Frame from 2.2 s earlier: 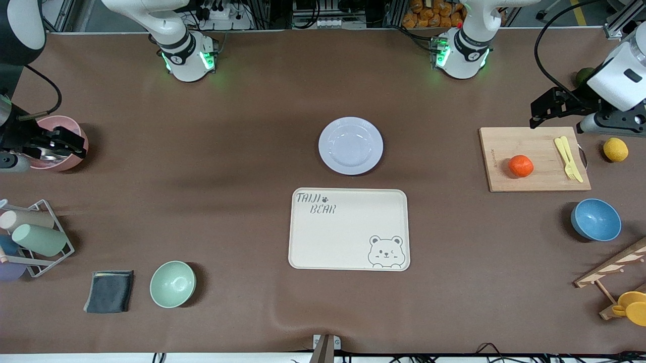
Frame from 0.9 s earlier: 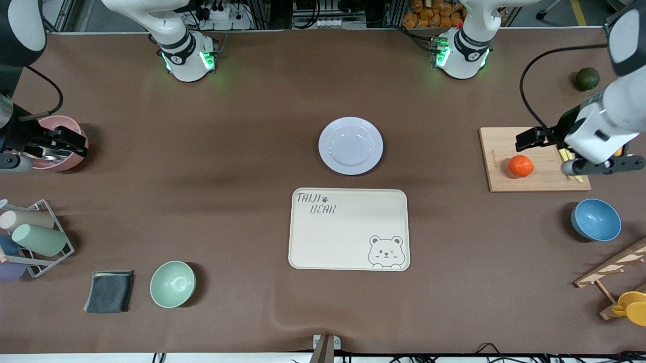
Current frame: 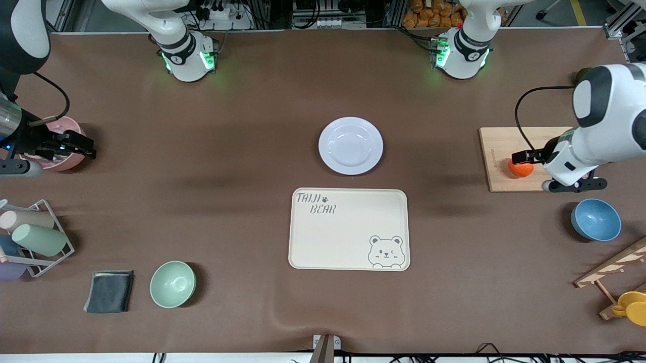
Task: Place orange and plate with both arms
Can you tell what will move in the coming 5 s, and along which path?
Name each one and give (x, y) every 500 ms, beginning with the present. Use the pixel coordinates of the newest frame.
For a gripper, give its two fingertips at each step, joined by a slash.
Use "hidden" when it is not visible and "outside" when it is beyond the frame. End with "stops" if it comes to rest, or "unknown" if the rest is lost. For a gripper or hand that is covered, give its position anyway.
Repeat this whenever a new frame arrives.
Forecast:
orange: (521, 166) (521, 166) (521, 166) (521, 166) (521, 166) (521, 166) (521, 166) (519, 166) (519, 168) (521, 173) (507, 176)
robot's left gripper: (516, 162)/(548, 160) (518, 167)/(548, 165) (516, 168)/(545, 166) (512, 169)/(540, 167) (510, 168)/(537, 166) (508, 170)/(534, 167) (510, 169)/(537, 166) (505, 168)/(531, 166) (507, 168)/(528, 167) (512, 176)/(535, 175) (496, 177)/(519, 175)

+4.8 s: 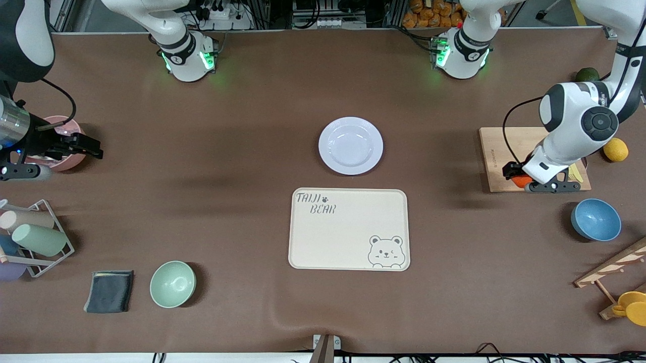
orange: (522, 176) (491, 175) hidden hidden (369, 159) (355, 147) (349, 141) stops
robot's left gripper: (508, 177)/(531, 177) (474, 177)/(498, 175) (420, 175)/(443, 170) (371, 177)/(393, 170) (353, 162)/(373, 154) (343, 149)/(362, 141) (342, 138)/(360, 131) (341, 139)/(361, 130) (336, 144)/(360, 133) (363, 166)/(391, 150) (432, 192)/(463, 178)
robot's right gripper: (63, 156)/(100, 155) (63, 156)/(101, 155) (64, 157)/(101, 156) (66, 157)/(103, 156) (67, 157)/(104, 156) (92, 156)/(123, 154) (129, 151)/(149, 151) (169, 161)/(183, 162) (206, 173)/(216, 173) (245, 176)/(256, 174) (259, 170)/(273, 167)

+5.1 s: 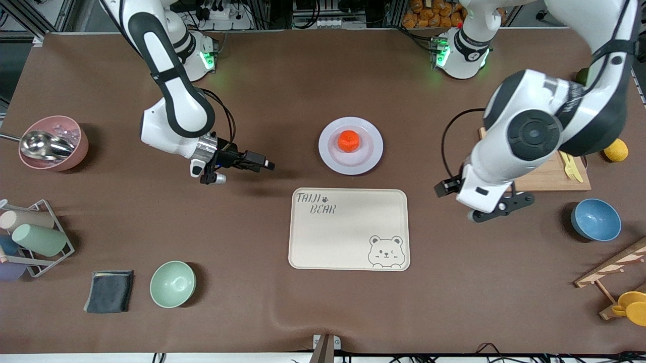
orange: (348, 141) (348, 141) (348, 141) (348, 141) (349, 141) (351, 140) (356, 143) (365, 149) (373, 156) (363, 186) (348, 228)
pale lavender plate: (350, 145) (350, 145) (350, 145) (350, 145) (351, 145) (353, 145) (356, 146) (358, 148) (362, 152) (352, 181) (339, 222)
robot's left gripper: (446, 191)/(480, 179) (471, 189)/(506, 179) (482, 182)/(520, 176) (495, 163)/(534, 160) (516, 144)/(557, 145) (520, 141)/(562, 143) (527, 131)/(571, 134) (527, 109)/(571, 113) (535, 108)/(579, 111) (534, 113)/(579, 115) (520, 119)/(562, 123)
robot's right gripper: (260, 169)/(274, 167) (272, 163)/(286, 161) (295, 157)/(309, 156) (310, 155)/(324, 154) (322, 153)/(333, 152) (325, 153)/(334, 150) (328, 153)/(330, 152) (332, 153)/(333, 152) (337, 155)/(337, 155) (322, 182)/(322, 182) (308, 220)/(308, 220)

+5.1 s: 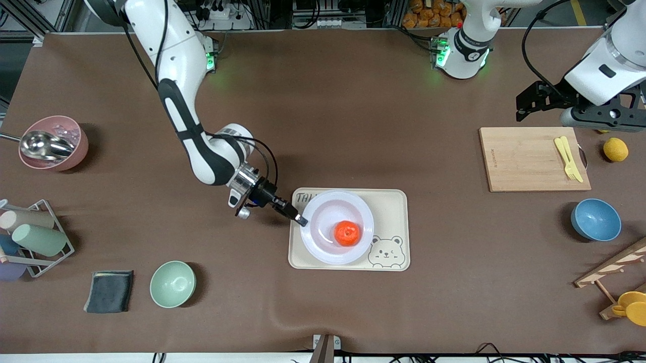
robot's left gripper: (519, 118)/(561, 123) (525, 119)/(567, 122) (528, 118)/(572, 122) (528, 118)/(572, 122) (529, 118)/(572, 122) (536, 120)/(580, 122) stops
robot's right gripper: (307, 224)/(307, 224) (307, 229)/(307, 229) (315, 226)/(318, 227) (296, 234)/(304, 235) (286, 239)/(295, 243) (249, 247)/(258, 251) (180, 233)/(194, 236) (92, 207)/(119, 204) (41, 157)/(75, 152) (39, 146)/(74, 144) (47, 148)/(83, 147)

